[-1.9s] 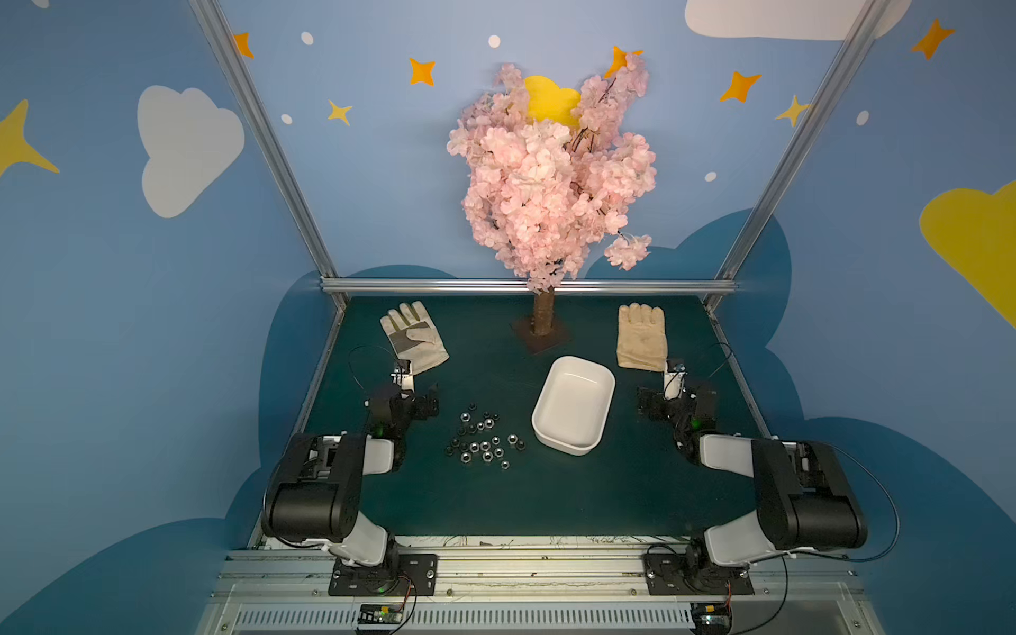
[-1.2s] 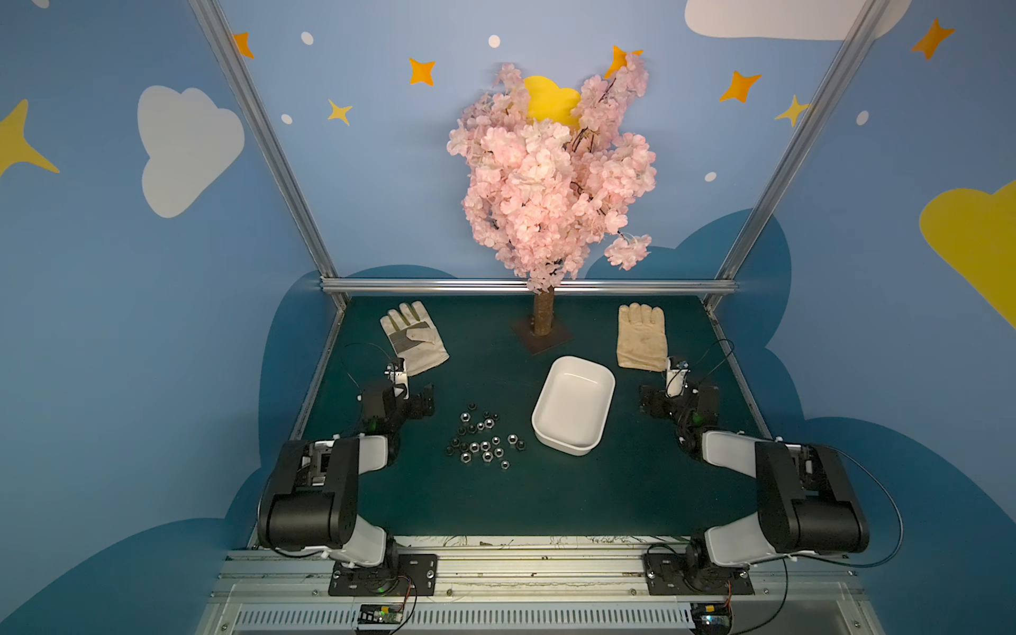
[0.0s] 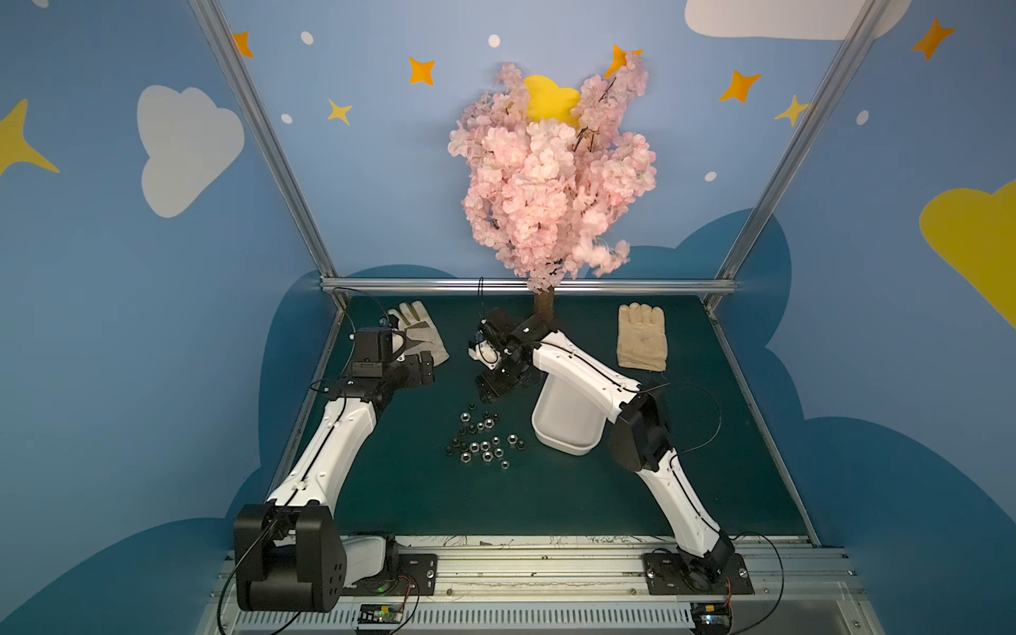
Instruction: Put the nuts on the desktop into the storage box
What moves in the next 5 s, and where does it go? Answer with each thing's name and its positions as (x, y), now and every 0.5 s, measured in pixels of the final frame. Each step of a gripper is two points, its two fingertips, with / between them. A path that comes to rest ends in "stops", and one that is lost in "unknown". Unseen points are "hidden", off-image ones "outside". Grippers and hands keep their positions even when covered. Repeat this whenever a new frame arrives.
black hex nut: (472, 408) (472, 408) (472, 408) (472, 408) (472, 408) (472, 408) (472, 408) hidden hidden (565, 386) hidden
left gripper: (432, 354)/(432, 381) (433, 354)/(432, 381) (433, 354)/(432, 381) (433, 354)/(432, 381) (433, 354)/(432, 381) (442, 365)/(442, 381) (452, 375)/(452, 381) stops
right gripper: (486, 402)/(478, 389) (473, 408)/(467, 397) (469, 411)/(474, 404) (468, 411)/(475, 405) (467, 408)/(476, 405) (468, 410)/(476, 406) (481, 403)/(489, 398) (544, 364)/(552, 361) (555, 379)/(564, 377) (560, 386)/(570, 385) (526, 394)/(535, 392)

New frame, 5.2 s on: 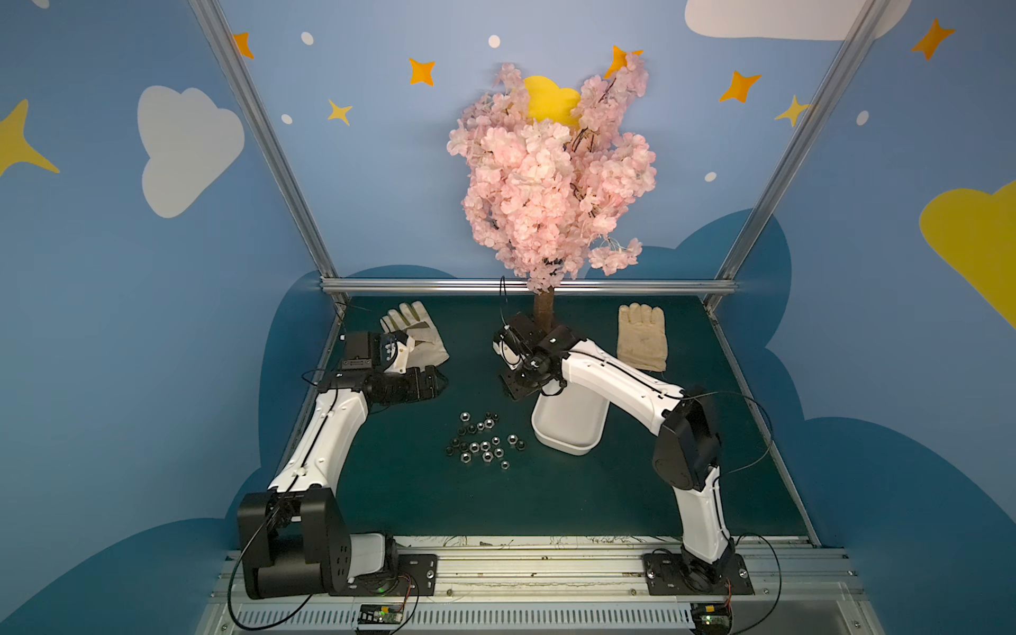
silver hex nut: (465, 418) (465, 418) hidden hidden hidden hidden hidden hidden (560, 394) stops
right gripper: (510, 398)/(518, 395) (467, 411)/(477, 408) (460, 422)/(472, 418) (461, 421)/(472, 418) (472, 415)/(481, 412) (514, 395)/(524, 392) (560, 386)/(570, 384) (556, 392)/(565, 390) (553, 391)/(567, 388) (520, 393)/(531, 390) (489, 403)/(500, 399)

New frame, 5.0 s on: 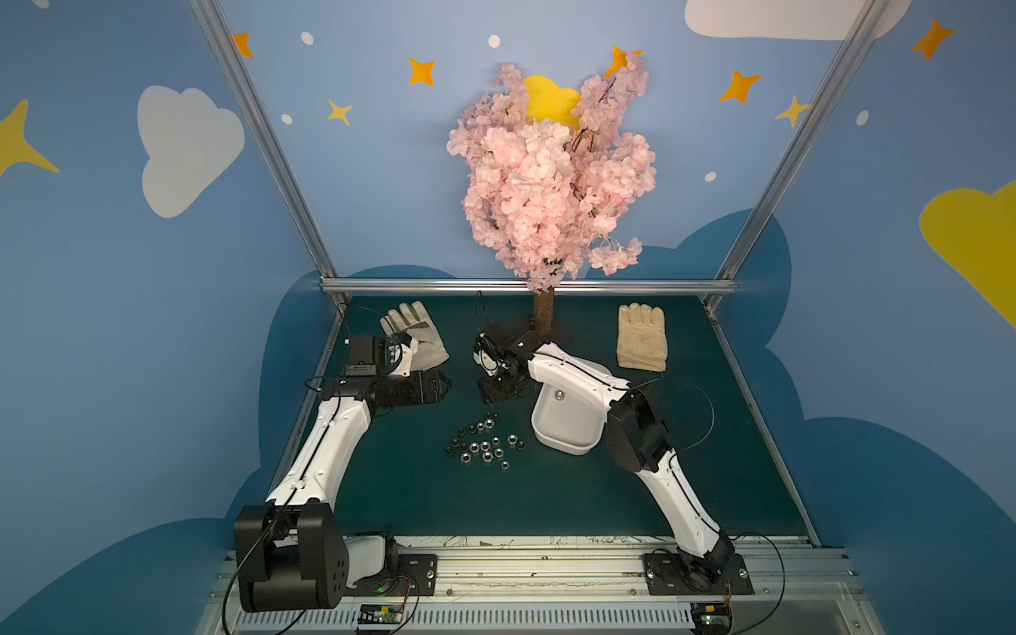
right gripper: (487, 403)/(498, 400) (483, 421)/(494, 418) (483, 420)/(493, 417) (482, 419)/(492, 416) (481, 419)/(491, 416) (513, 387)/(522, 384) (558, 397)/(568, 396) (564, 406)/(573, 405) (556, 397)/(565, 395) (554, 397)/(565, 394) (526, 399)/(537, 396)

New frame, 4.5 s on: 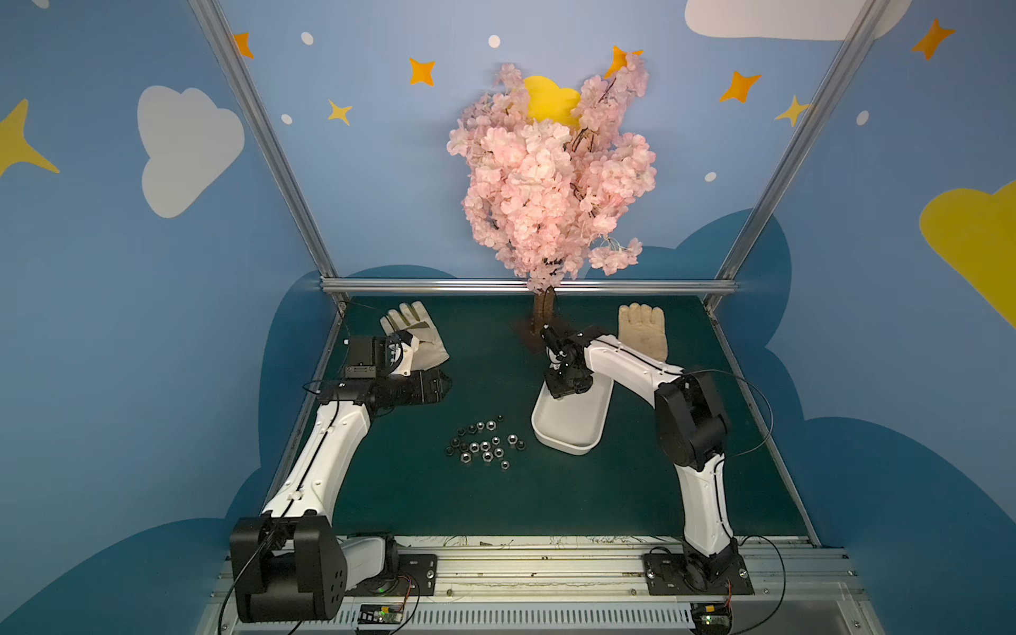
right gripper: (554, 397)/(565, 394) (526, 399)/(537, 396) (506, 405)/(518, 401) (498, 416)/(510, 413) (500, 424)/(511, 421) (498, 422)/(508, 419) (495, 421)/(505, 418) (495, 421)/(503, 418) (529, 387)/(537, 384) (513, 396)/(522, 393) (498, 405)/(508, 401)

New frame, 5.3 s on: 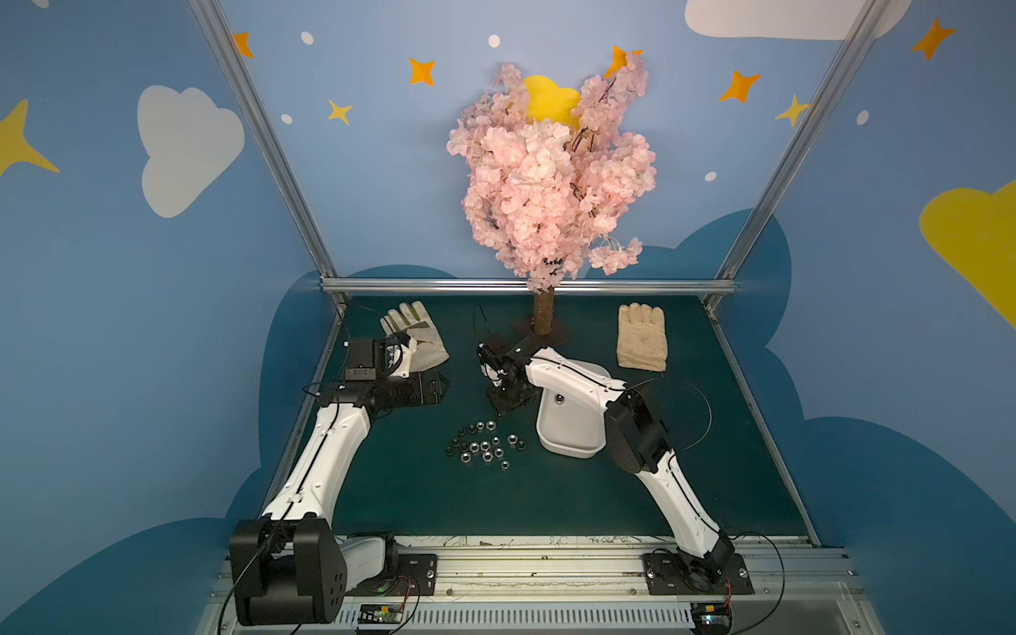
small black nut: (502, 416) hidden hidden hidden hidden hidden hidden hidden hidden hidden (570, 381)
right gripper: (495, 413)/(505, 410) (495, 418)/(505, 414) (495, 420)/(504, 417) (494, 422)/(500, 419) (495, 419)/(502, 416) (544, 389)/(551, 386) (571, 393)/(577, 391) (563, 385)/(571, 383) (528, 400)/(537, 397) (498, 422)/(508, 418) (486, 431)/(497, 426)

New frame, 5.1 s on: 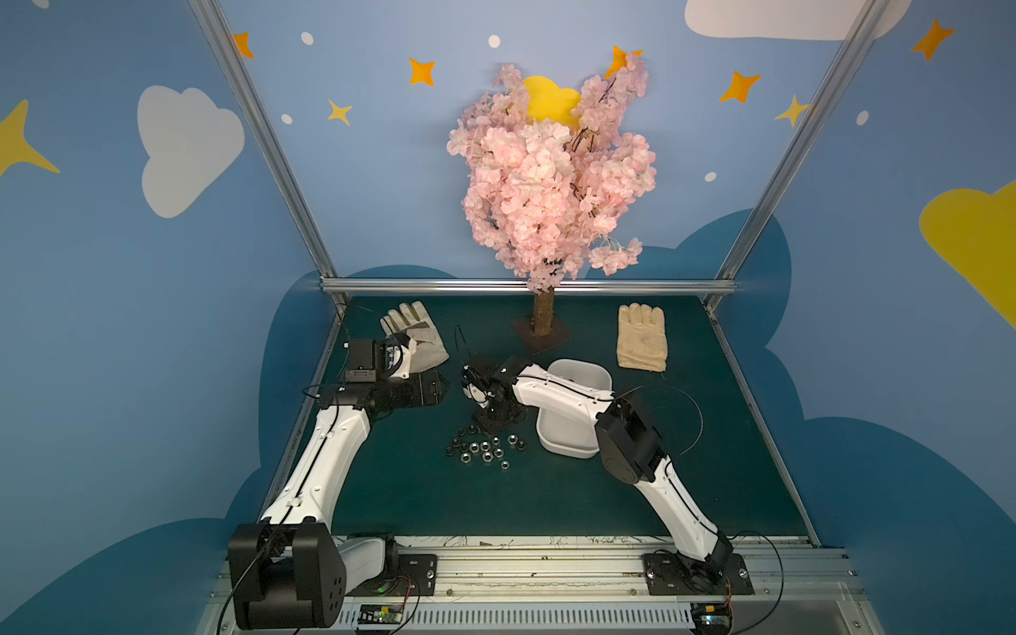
right gripper: (484, 432)/(495, 427) (486, 432)/(495, 427) (557, 384)/(565, 383) (565, 391)/(574, 389) (563, 391)/(573, 389) (548, 391)/(559, 388) (507, 418)/(516, 415) (487, 436)/(496, 432) stops

